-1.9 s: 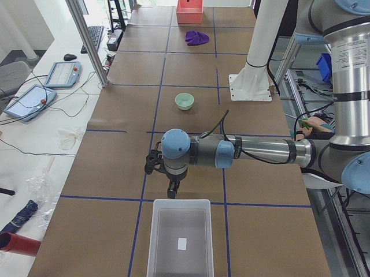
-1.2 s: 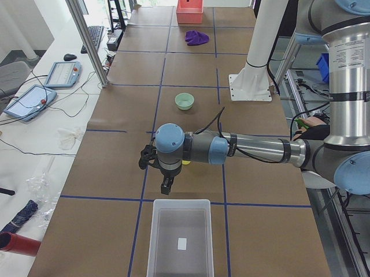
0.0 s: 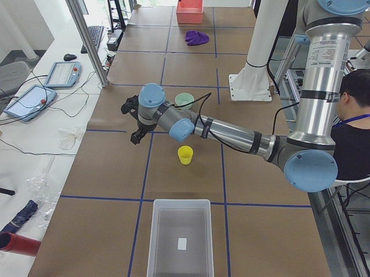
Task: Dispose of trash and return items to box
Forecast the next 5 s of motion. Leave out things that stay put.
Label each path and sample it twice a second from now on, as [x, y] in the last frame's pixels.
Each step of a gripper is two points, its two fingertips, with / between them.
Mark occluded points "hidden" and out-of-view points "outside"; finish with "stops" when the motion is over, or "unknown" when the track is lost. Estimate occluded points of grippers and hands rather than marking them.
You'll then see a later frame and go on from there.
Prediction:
yellow cup: [186, 155] [186, 155] [186, 155] [185, 155] [184, 156] [183, 158] [182, 162] [179, 184] [174, 215] hidden hidden
robot's left gripper: [138, 139]/[152, 127] [149, 147]/[161, 135] [165, 159]/[173, 146] [175, 163]/[181, 151] [179, 162]/[182, 156] [181, 157]/[181, 156] [179, 160]/[179, 159] [165, 183]/[165, 182] [163, 215]/[163, 215] [176, 224]/[176, 224] [187, 219]/[187, 219]

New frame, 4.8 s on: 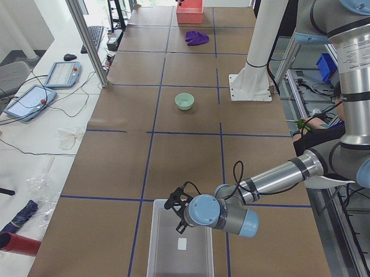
purple cloth: [197, 38] [197, 38] [197, 38] [197, 38] [197, 38] [196, 38] [195, 35] [194, 33] [191, 24] [186, 4] [188, 7]
robot's left gripper: [185, 220]/[185, 219] [186, 219]/[188, 217] [183, 217]/[187, 212] [162, 205]/[176, 190] [150, 197]/[166, 182] [147, 194]/[163, 179] [147, 193]/[163, 179] [147, 193]/[163, 179] [148, 193]/[164, 178] [149, 193]/[165, 178] [147, 190]/[163, 176]
robot's right gripper: [180, 8]/[177, 3] [180, 8]/[177, 4] [180, 8]/[177, 4] [180, 12]/[178, 9] [190, 26]/[189, 21] [193, 35]/[193, 30] [194, 38]/[193, 36] [192, 31]/[192, 31] [189, 8]/[188, 8] outside outside

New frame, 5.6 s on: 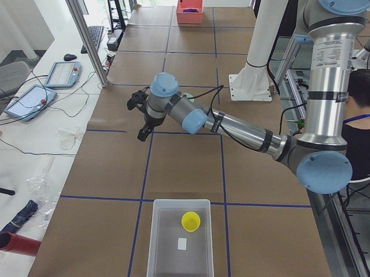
light green bowl: [184, 101] [184, 101] [184, 101] [184, 101] [183, 99] [178, 93] [174, 88] [165, 135] [156, 184] [169, 208] [182, 232]
robot's left gripper: [144, 136]/[155, 122] [165, 109]/[170, 96] [185, 106]/[184, 94] [190, 108]/[188, 100] [189, 112]/[187, 107] [188, 105]/[188, 104] [171, 97]/[171, 96] [151, 126]/[151, 125] [144, 192]/[145, 192] [166, 239]/[167, 238] [180, 252]/[180, 251]

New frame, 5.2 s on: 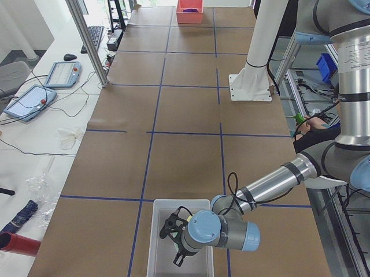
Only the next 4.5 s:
yellow cup: [191, 222] hidden hidden hidden [187, 228] stops
light green bowl: [187, 242] [186, 242] [184, 242] [190, 253] [194, 262] stops
robot's left gripper: [179, 252]/[179, 252] [167, 249]/[168, 248] [179, 255]/[180, 254] [193, 262]/[193, 261] [173, 259]/[183, 243] [149, 231]/[163, 211] [154, 204]/[165, 184] [161, 202]/[171, 182] [163, 207]/[174, 188] [165, 209]/[173, 188]

